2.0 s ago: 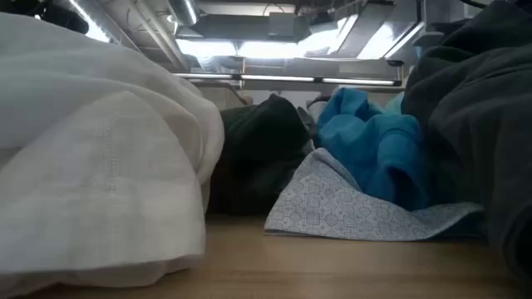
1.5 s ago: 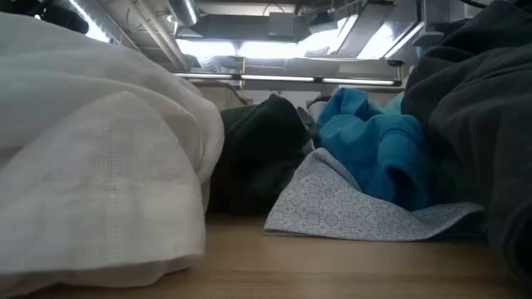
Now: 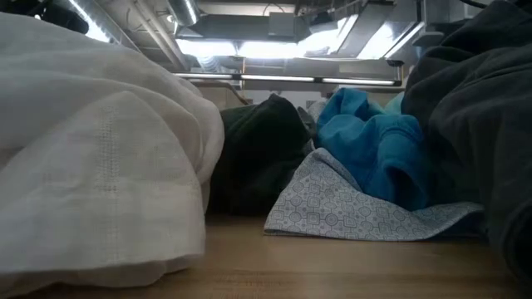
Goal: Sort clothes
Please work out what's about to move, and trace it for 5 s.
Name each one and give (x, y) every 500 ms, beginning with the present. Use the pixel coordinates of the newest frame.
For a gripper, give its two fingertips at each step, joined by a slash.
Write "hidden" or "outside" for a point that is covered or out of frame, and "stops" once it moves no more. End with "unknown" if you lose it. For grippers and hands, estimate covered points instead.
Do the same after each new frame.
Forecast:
robot's left gripper: (139, 73)/(139, 73) (139, 73)/(139, 73) (139, 73)/(139, 73) (139, 73)/(139, 73) (138, 41)/(138, 41) (147, 8)/(147, 7) (217, 18)/(217, 18) (258, 11)/(258, 11) (277, 29)/(278, 24) (272, 64)/(279, 55) (262, 103)/(271, 100)
robot's right gripper: (414, 90)/(413, 91) (414, 90)/(413, 91) (414, 90)/(413, 91) (414, 90)/(413, 91) (414, 90)/(413, 90) (413, 88)/(412, 89) (415, 68)/(414, 68) (415, 68)/(414, 68) (421, 34)/(420, 35) outside/(422, 9) outside/(391, 2)

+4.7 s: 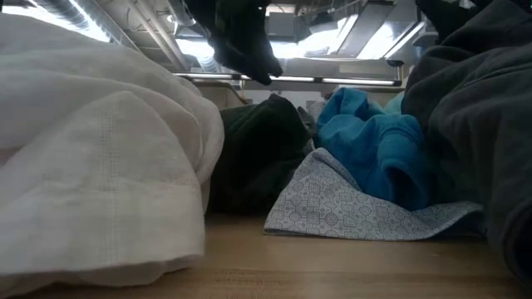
dark green garment: (256, 156) (256, 156) (254, 158) (251, 160) (251, 149) (252, 122) (253, 95) (244, 64) (231, 32) (196, 35) (195, 52)
robot's left gripper: (268, 80)/(277, 73) (257, 127)/(265, 126) (255, 171)/(258, 177) (257, 184)/(258, 186) (263, 163)/(263, 164) (274, 108)/(274, 108) (264, 32)/(264, 32) outside outside outside (210, 25)/(211, 25)
robot's right gripper: outside/(413, 1) outside/(379, 6) (373, 0)/(361, 19) outside/(361, 19) outside/(361, 18) (368, 10)/(359, 28) (368, 10)/(359, 28) (367, 11)/(359, 29) (367, 12)/(359, 29) (366, 13)/(358, 30) (366, 16)/(358, 33)

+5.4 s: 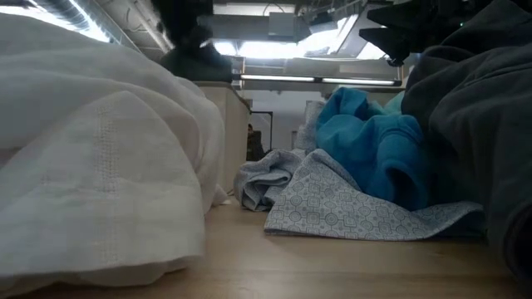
white shirt: (100, 156) (100, 156) (100, 156) (100, 156) (100, 156) (100, 156) (100, 159) (100, 166) (100, 173) (103, 175) (115, 159)
robot's left gripper: (199, 64)/(200, 65) (179, 122)/(180, 122) (171, 136)/(175, 137) (178, 91)/(188, 90) (205, 34)/(210, 23) outside (168, 15)/outside (137, 74)/(113, 51) (126, 143)/(102, 142) (118, 150)/(116, 150) (157, 87)/(156, 87)
robot's right gripper: (366, 16)/(358, 33) (364, 18)/(358, 35) (363, 20)/(358, 36) (363, 20)/(358, 36) (363, 22)/(357, 38) (363, 22)/(357, 38) (363, 23)/(357, 39) (363, 23)/(357, 39) (363, 23)/(357, 39) (363, 25)/(357, 41) (361, 30)/(357, 45)

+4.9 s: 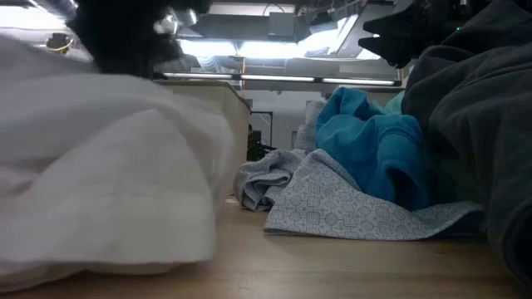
white shirt: (107, 168) (145, 123) (168, 125) (229, 133) (242, 132) (255, 131) (268, 130) (263, 131) (255, 130) (289, 106) (315, 83)
black garment: hidden hidden (106, 137) (166, 140) (146, 154) (126, 168) (106, 183) stops
robot's left gripper: (144, 109)/(144, 109) (206, 10)/(206, 10) outside outside outside outside outside outside outside outside (207, 20)/(210, 15)
robot's right gripper: (361, 28)/(357, 43) (361, 30)/(357, 45) (361, 30)/(357, 44) outside/(362, 15) outside/(354, 0) outside/(311, 2) outside outside outside outside outside

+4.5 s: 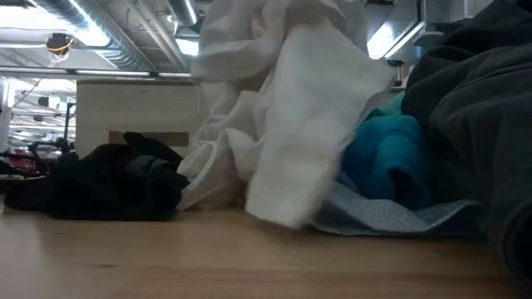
white shirt: (289, 106) (315, 83) (342, 60) (367, 42) (390, 44) (382, 54) (369, 74) hidden hidden hidden hidden
robot's left gripper: outside (207, 20)/(210, 15) (205, 38)/(208, 34) (205, 37)/(208, 34) (205, 42)/(209, 40) (205, 42)/(209, 40) (205, 43)/(209, 41) (204, 46)/(208, 43) (202, 49)/(206, 47) (200, 55)/(203, 52) (198, 58)/(201, 56)
robot's right gripper: outside outside outside outside outside (373, 10)/(374, 9) (368, 62)/(368, 62) (374, 106)/(375, 106) (377, 124)/(379, 123) (373, 96)/(386, 93) (323, 38)/(331, 50)

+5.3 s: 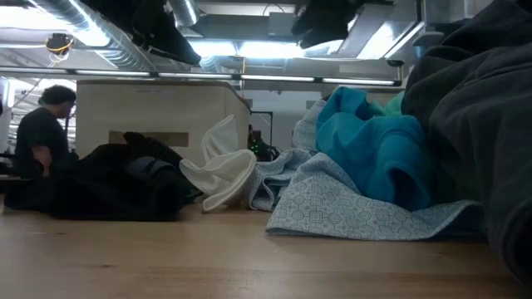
white sock: (219, 168) (219, 170) (219, 172) (219, 174) (219, 179) (228, 181) (250, 111) (283, 54) (330, 29) hidden hidden
robot's left gripper: (196, 60)/(199, 59) (191, 43)/(191, 40) (181, 35)/(180, 30) (180, 38)/(178, 33) (180, 37)/(179, 33) (186, 40)/(186, 37) (192, 48)/(191, 45) stops
robot's right gripper: (292, 35)/(298, 48) (246, 70)/(252, 79) (217, 113)/(230, 118) (223, 175)/(237, 169) (232, 211)/(240, 204) (240, 189)/(242, 188) (252, 110)/(254, 110) (282, 40)/(284, 40) (327, 11)/(329, 11) (367, 46)/(369, 45) (380, 90)/(383, 89)

